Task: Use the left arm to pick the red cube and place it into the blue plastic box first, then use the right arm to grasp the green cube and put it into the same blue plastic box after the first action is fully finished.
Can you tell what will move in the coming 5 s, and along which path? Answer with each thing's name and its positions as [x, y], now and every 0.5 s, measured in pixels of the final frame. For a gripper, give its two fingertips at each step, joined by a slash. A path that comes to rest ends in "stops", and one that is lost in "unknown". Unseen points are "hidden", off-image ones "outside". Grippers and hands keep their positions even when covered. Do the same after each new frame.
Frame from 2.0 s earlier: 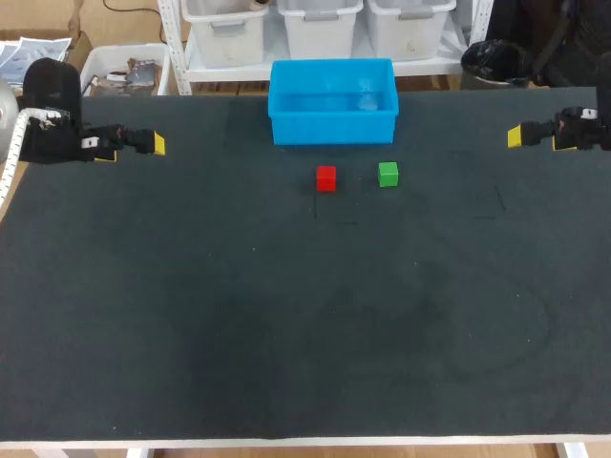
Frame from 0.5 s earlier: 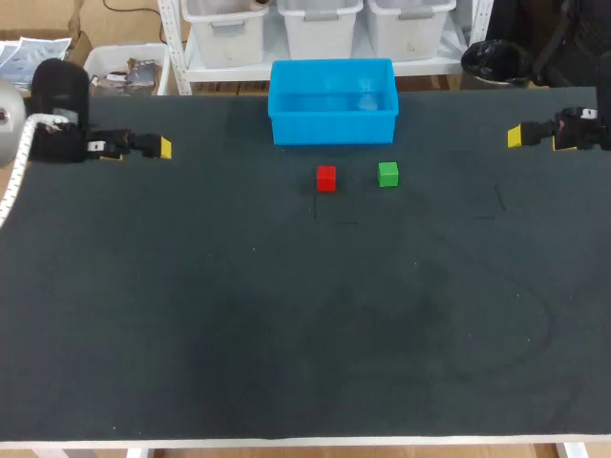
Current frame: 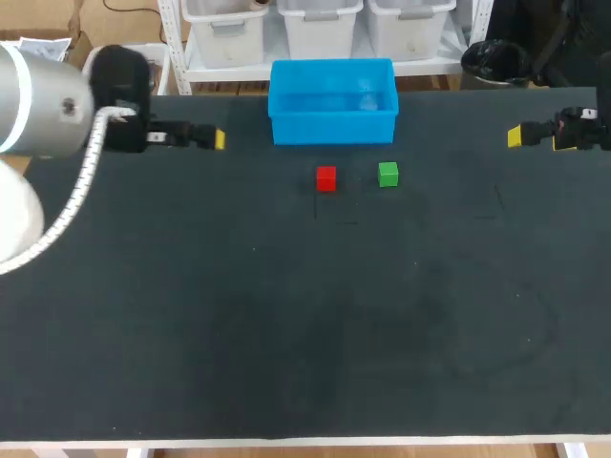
red cube: [327, 178] [327, 178] [327, 178] [327, 178] [327, 178] [327, 178] [327, 178] [327, 178] [327, 178] [326, 179] [330, 156]
robot's left gripper: [168, 141]/[217, 144] [220, 142]/[271, 145] [257, 146]/[310, 148] [279, 156]/[334, 157] [290, 155]/[342, 157] [293, 161]/[344, 160] [295, 168]/[345, 166] [298, 171]/[341, 169] [305, 173]/[333, 172] [312, 175]/[330, 175] [319, 156]/[336, 155]

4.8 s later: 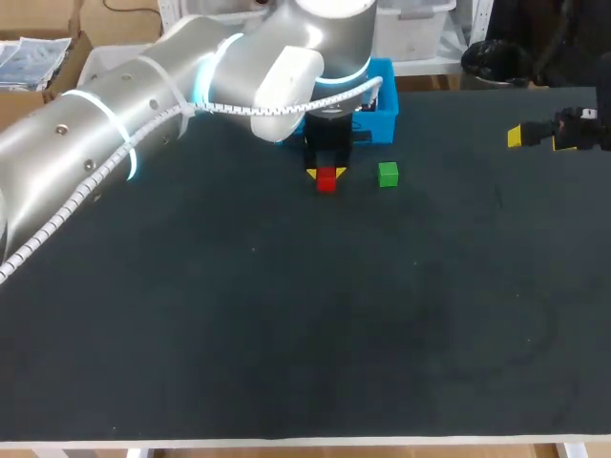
red cube: [327, 179] [334, 122] [322, 94] [317, 83] [325, 101] [329, 112] stops
robot's left gripper: [314, 175]/[331, 174] [323, 118]/[341, 116] [302, 79]/[320, 77] [301, 65]/[318, 64] [296, 57]/[328, 56] [271, 52]/[316, 47] [248, 67]/[285, 66] [221, 100]/[260, 107] [218, 143]/[254, 154] [231, 147]/[264, 160] [230, 146]/[261, 159]
robot's right gripper: [514, 142]/[557, 145] [514, 142]/[557, 145] [514, 142]/[557, 145] [514, 142]/[557, 145] [514, 142]/[557, 145] [514, 142]/[557, 145] [514, 142]/[557, 145] [514, 142]/[557, 145] [514, 142]/[557, 145] [514, 142]/[557, 145] [495, 120]/[539, 117]

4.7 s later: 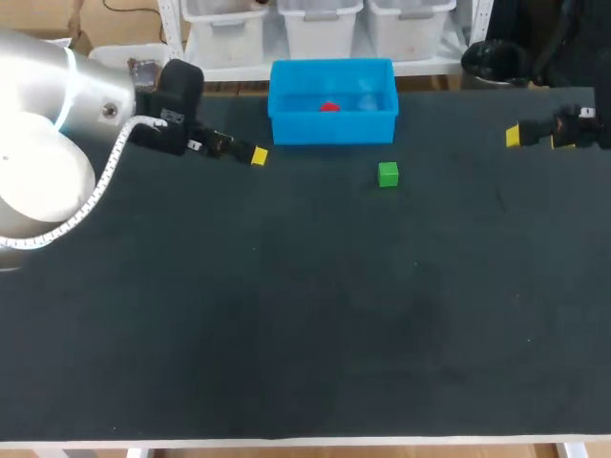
green cube: [388, 175] [388, 175] [388, 175] [388, 175] [388, 175] [388, 175] [389, 175] [387, 165] [385, 156] [381, 137] [374, 102]
robot's right gripper: [512, 141]/[555, 142] [480, 112]/[526, 109] [435, 131]/[487, 125] [403, 150]/[455, 144] [380, 167]/[424, 159] [373, 177]/[406, 170] [378, 179]/[401, 174] [378, 180]/[401, 176] [382, 180]/[398, 177] [374, 132]/[391, 130] [370, 89]/[387, 87]

